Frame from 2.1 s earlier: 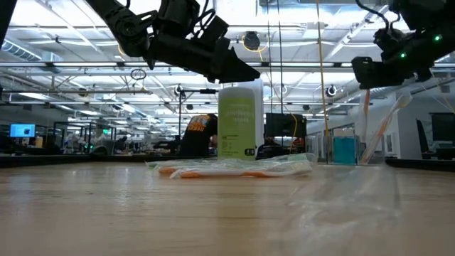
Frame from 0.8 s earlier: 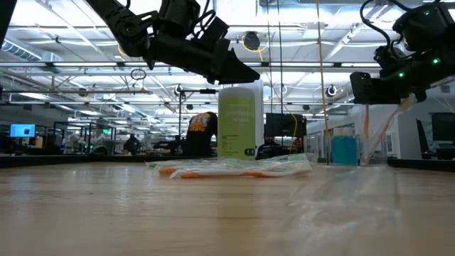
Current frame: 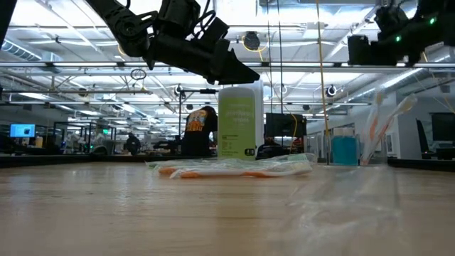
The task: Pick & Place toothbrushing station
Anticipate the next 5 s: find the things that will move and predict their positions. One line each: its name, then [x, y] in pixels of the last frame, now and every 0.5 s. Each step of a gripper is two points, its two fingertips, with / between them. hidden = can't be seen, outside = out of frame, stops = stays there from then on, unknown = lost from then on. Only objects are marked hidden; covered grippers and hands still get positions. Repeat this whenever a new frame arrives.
wrapped orange toothbrush: [222, 169] [222, 169] [222, 169] [222, 169] [222, 169] [222, 169] [222, 169] [224, 169] [233, 121] [241, 49] [241, 30]
robot's left gripper: [254, 80]/[259, 77] [254, 80]/[258, 78] [254, 81]/[258, 78] [254, 81]/[258, 79] [249, 82]/[252, 79] [207, 128]/[199, 127] [187, 163]/[179, 168] [185, 169]/[182, 172] [188, 137]/[187, 138] [218, 64]/[218, 64] [231, 53]/[231, 53]
robot's right gripper: [350, 65]/[360, 66] [370, 89]/[376, 92] [392, 106]/[397, 106] [388, 100]/[391, 99] [343, 80]/[345, 80] [311, 58]/[312, 59] [309, 51]/[309, 53] [308, 50]/[309, 52] [308, 50]/[309, 52] [315, 70]/[316, 72] [272, 37]/[273, 45]

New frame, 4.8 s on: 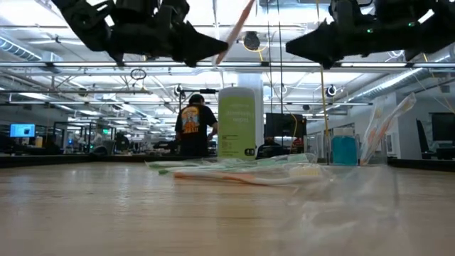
wrapped orange toothbrush: [239, 26] [244, 36] [246, 41] [247, 40] [247, 40] [249, 42] [251, 46] [264, 52] [318, 66] [358, 86] [365, 112]
robot's left gripper: [228, 47]/[228, 46] [229, 60]/[229, 60] [236, 67]/[236, 67] [239, 64]/[239, 64] [239, 66]/[239, 65] [239, 66]/[239, 66] [239, 67]/[239, 66] [240, 65]/[242, 59] [236, 80]/[240, 73] [234, 85]/[237, 81] [232, 89]/[236, 85]
robot's right gripper: [288, 46]/[288, 49] [263, 13]/[263, 25] [255, 11]/[256, 20] [255, 19]/[256, 23] [255, 19]/[255, 21] [255, 15]/[256, 23] [254, 17]/[254, 18] [259, 35]/[259, 36] [320, 49]/[320, 49] [357, 64]/[358, 64] [363, 89]/[363, 89]

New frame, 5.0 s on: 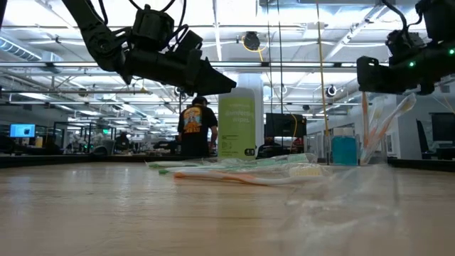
wrapped orange toothbrush: [365, 112] [365, 119] [365, 119] [364, 119] [364, 119] [365, 120] [368, 123] [373, 124] [376, 124] stops
robot's left gripper: [232, 89]/[236, 85] [232, 89]/[236, 84] [232, 89]/[236, 84] [232, 90]/[236, 84] [232, 90]/[236, 84] [232, 90]/[236, 84] [232, 90]/[236, 85] [232, 90]/[236, 85] [232, 91]/[236, 85] [223, 115]/[208, 112] [199, 151]/[172, 150]
robot's right gripper: [363, 89]/[363, 89] [366, 101]/[367, 102] [361, 100]/[371, 102] [353, 59]/[365, 64] [350, 51]/[354, 51] [354, 77]/[354, 77] [357, 91]/[357, 91] [371, 87]/[371, 87] [350, 68]/[350, 68] [326, 63]/[326, 63] [326, 63]/[326, 63]

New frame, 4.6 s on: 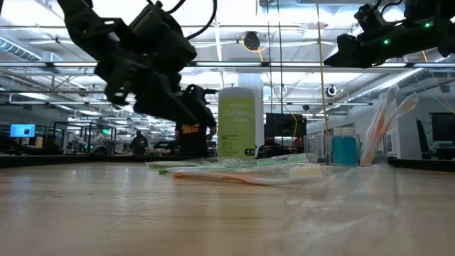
wrapped orange toothbrush: [249, 177] [250, 176] [252, 174] [249, 132] [238, 30] [251, 35] [266, 41] [272, 44] [295, 57] [319, 69] [341, 84]
robot's left gripper: [214, 124]/[194, 122] [199, 163]/[172, 165] [202, 185]/[183, 187] [198, 169]/[196, 170] [220, 48]/[219, 48] [243, 61]/[242, 61] [252, 62]/[252, 62] [252, 65]/[252, 64] [254, 70]/[254, 69] [251, 51]/[248, 41] [240, 69]/[241, 61]
robot's right gripper: [326, 64]/[326, 64] [326, 63]/[326, 63] [325, 62]/[325, 62] [325, 62]/[325, 63] [321, 60]/[321, 60] [295, 48]/[295, 52] [272, 30]/[271, 41] [273, 19]/[271, 27] [272, 24]/[272, 25] [291, 34]/[291, 34] [339, 63]/[340, 63]

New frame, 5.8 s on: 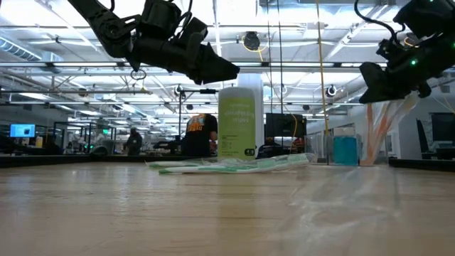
robot's left gripper: [237, 76]/[239, 70] [237, 77]/[239, 71] [236, 79]/[238, 73] [236, 80]/[238, 74] [236, 80]/[238, 74] [236, 82]/[237, 76] [206, 130]/[206, 129] [201, 137]/[201, 140] [195, 166]/[196, 170] [173, 180]/[174, 180] [163, 177]/[163, 174]
robot's right gripper: [364, 101]/[364, 101] [364, 112]/[365, 112] [357, 107]/[363, 108] [352, 80]/[364, 81] [338, 80]/[346, 85] [345, 83]/[352, 84] [322, 29]/[324, 34] [319, 43]/[322, 46] stops

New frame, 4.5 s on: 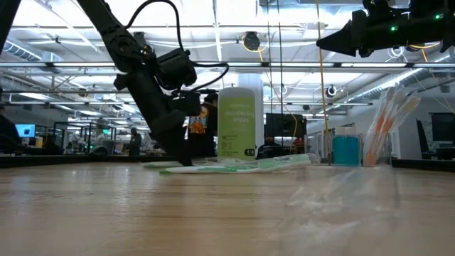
wrapped green toothbrush: [193, 164] [189, 165] [189, 165] [186, 164] [184, 164] [185, 150] [227, 79] [246, 52] [249, 54] [252, 55] [256, 50]
robot's left gripper: [173, 180]/[174, 180] [163, 177]/[163, 174] [175, 162]/[178, 163] [164, 173]/[168, 178] [163, 177]/[164, 178] [171, 156]/[171, 157] [224, 75]/[224, 75] [246, 67]/[246, 66] [247, 71]/[247, 70] [248, 66]/[248, 65] [252, 62]/[252, 61]
robot's right gripper: [318, 44]/[321, 47] [318, 44]/[321, 47] [318, 46]/[321, 48] [318, 47]/[321, 50] [318, 47]/[321, 50] [318, 47]/[321, 50] [314, 50]/[317, 53] [288, 47]/[291, 55] [264, 32]/[263, 43] [263, 32]/[263, 39] [263, 32]/[263, 34]

